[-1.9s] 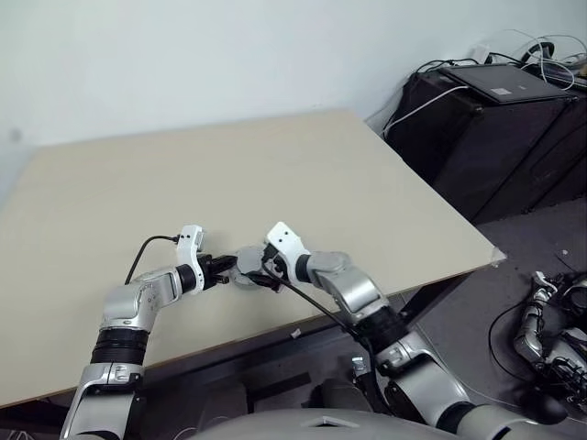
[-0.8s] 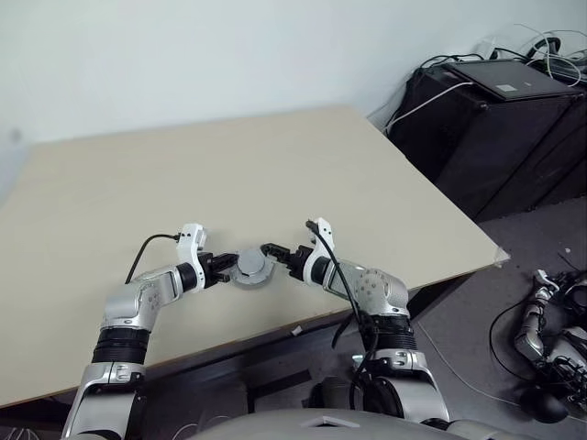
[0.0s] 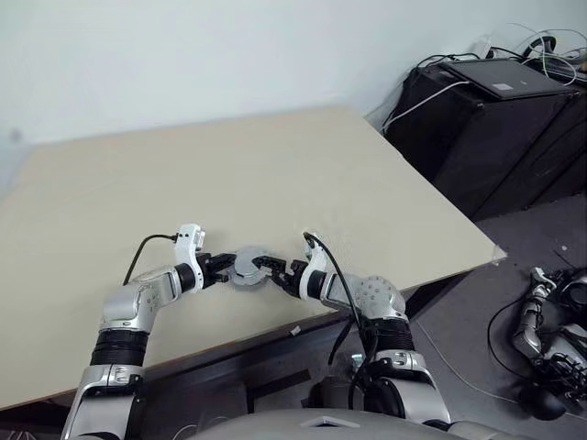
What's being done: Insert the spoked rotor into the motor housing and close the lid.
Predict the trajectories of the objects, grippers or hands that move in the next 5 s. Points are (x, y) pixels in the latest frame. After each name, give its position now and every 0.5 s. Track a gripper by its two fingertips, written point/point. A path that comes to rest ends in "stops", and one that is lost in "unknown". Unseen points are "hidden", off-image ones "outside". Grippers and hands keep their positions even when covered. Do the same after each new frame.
gray round lid: (249, 264) (248, 266) (247, 265) (247, 263) (245, 263) (247, 260) (253, 246) (247, 233) (242, 245) (243, 269) (237, 276)
gray motor housing: (249, 269) (248, 271) (247, 270) (248, 269) (245, 269) (248, 266) (254, 251) (248, 239) (243, 249) (244, 273) (238, 280)
left gripper: (237, 256)/(232, 277) (236, 260)/(231, 280) (233, 258)/(230, 278) (234, 258)/(231, 278) (230, 258)/(229, 278) (225, 251)/(227, 274) (206, 237)/(216, 263) (231, 272)/(227, 284) (225, 267)/(225, 284) (226, 267)/(230, 286) (229, 268)/(229, 288)
right gripper: (251, 261)/(267, 276) (251, 259)/(268, 276) (244, 261)/(262, 278) (248, 258)/(265, 274) (251, 267)/(259, 276) (254, 263)/(262, 273) (263, 248)/(270, 259) (260, 237)/(268, 249) (255, 246)/(264, 258) (255, 268)/(264, 280) (250, 274)/(260, 286)

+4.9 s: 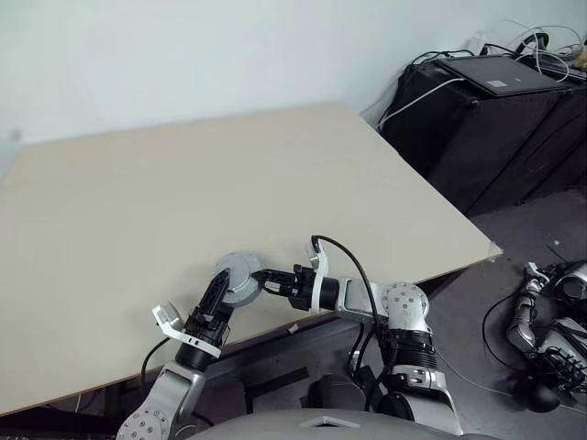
gray round lid: (238, 276) (236, 274) (234, 272) (216, 261) (192, 249) (172, 236) (176, 228) (177, 225) (171, 231) (169, 235) (171, 236)
gray motor housing: (238, 280) (237, 279) (235, 277) (217, 266) (193, 253) (173, 240) (177, 232) (178, 229) (172, 235) (171, 240) (173, 241)
left gripper: (229, 268)/(229, 289) (230, 268)/(230, 285) (227, 268)/(227, 282) (209, 258)/(210, 272) (186, 245)/(187, 259) (168, 233)/(170, 246) (173, 222)/(174, 235) (175, 219)/(175, 232) (176, 219)/(176, 234) (172, 250)/(185, 260) (190, 275)/(222, 279)
right gripper: (250, 274)/(260, 286) (250, 272)/(260, 285) (249, 270)/(260, 282) (259, 273)/(273, 274) (271, 276)/(291, 264) (281, 280)/(305, 255) (283, 281)/(308, 255) (282, 282)/(307, 256) (282, 282)/(307, 257) (280, 284)/(306, 258) (287, 284)/(314, 260)

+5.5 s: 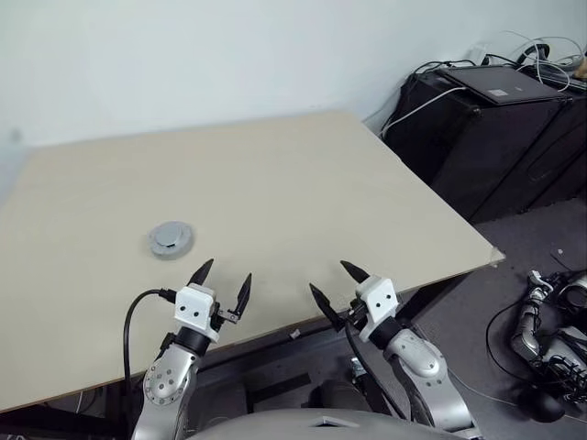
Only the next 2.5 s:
left gripper: (214, 258)/(251, 272) (202, 259)/(239, 270) (200, 260)/(238, 270) stops

